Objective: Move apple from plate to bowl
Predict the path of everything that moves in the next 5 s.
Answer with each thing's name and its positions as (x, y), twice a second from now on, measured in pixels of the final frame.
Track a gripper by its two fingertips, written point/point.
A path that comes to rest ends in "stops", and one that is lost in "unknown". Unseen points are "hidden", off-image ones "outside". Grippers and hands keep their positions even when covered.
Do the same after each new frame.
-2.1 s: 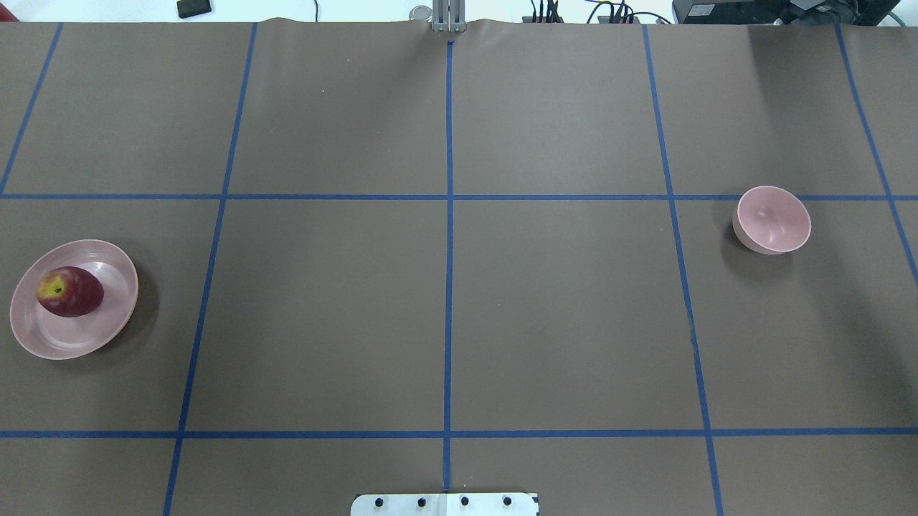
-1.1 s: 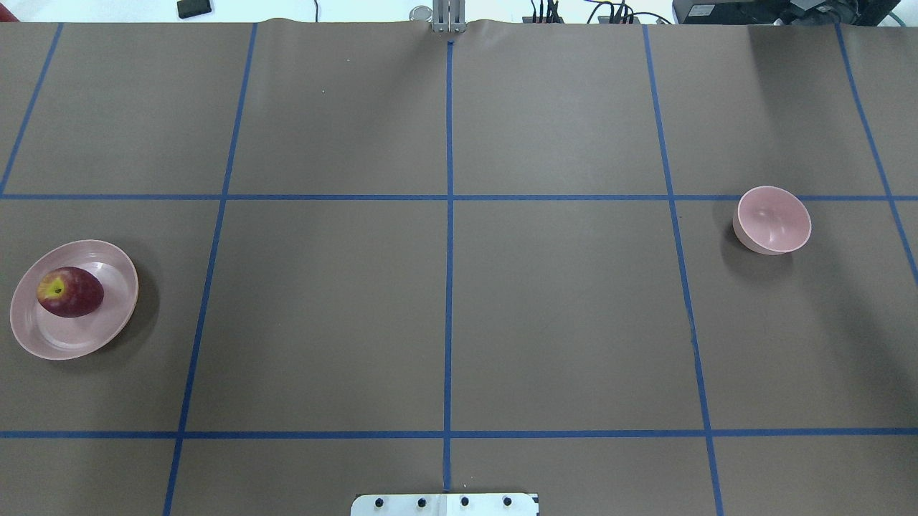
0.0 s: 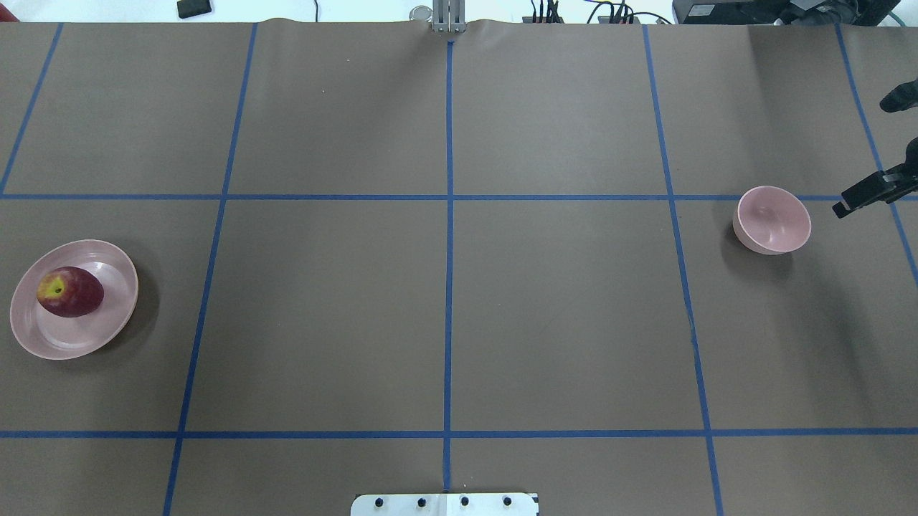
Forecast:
small pink bowl: (772, 221) (772, 221) (772, 222) (765, 219) (728, 185) (609, 183) (489, 206) (457, 207) stops
robot's left gripper: outside outside outside outside outside outside outside outside outside (11, 259)/(64, 265) (40, 285)/(93, 292)
robot's right gripper: (841, 213)/(885, 200) (786, 218)/(830, 208) (784, 223)/(820, 215) (800, 223)/(802, 223) (774, 186)/(776, 185) (622, 186)/(625, 186) (514, 219)/(516, 219) (489, 220)/(492, 220) (475, 210)/(502, 217) (630, 169)/(686, 183) (741, 195)/(796, 200)

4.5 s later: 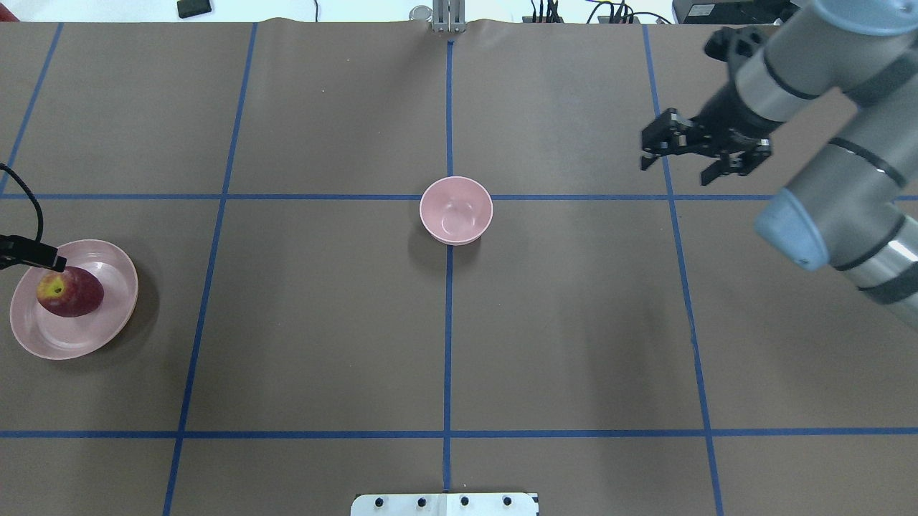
red apple: (70, 291) (70, 291) (70, 291) (70, 291) (75, 278) (213, 246) (397, 228) (460, 203) (457, 199) (455, 204) (455, 210)
robot's left gripper: (12, 259)/(65, 265) (41, 285)/(94, 292) (41, 293)/(93, 299) (52, 292)/(101, 297) (61, 285)/(104, 288) (181, 243)/(231, 238) (388, 235)/(439, 228) (441, 205)/(488, 198) (437, 200)/(482, 197) (433, 203)/(480, 200) (426, 203)/(480, 199)
robot's right gripper: (633, 169)/(689, 183) (741, 195)/(796, 200) (752, 198)/(807, 202) (755, 199)/(810, 204) (770, 193)/(826, 198) (868, 208)/outside outside outside stops

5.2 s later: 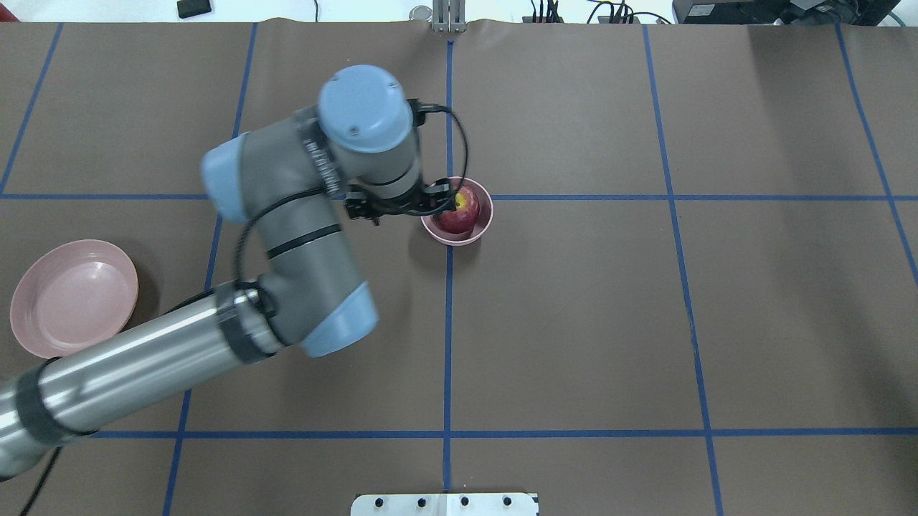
robot's left gripper: (386, 217)/(442, 214) (152, 248)/(214, 262) outside/(37, 256) outside/(0, 251) outside outside stops

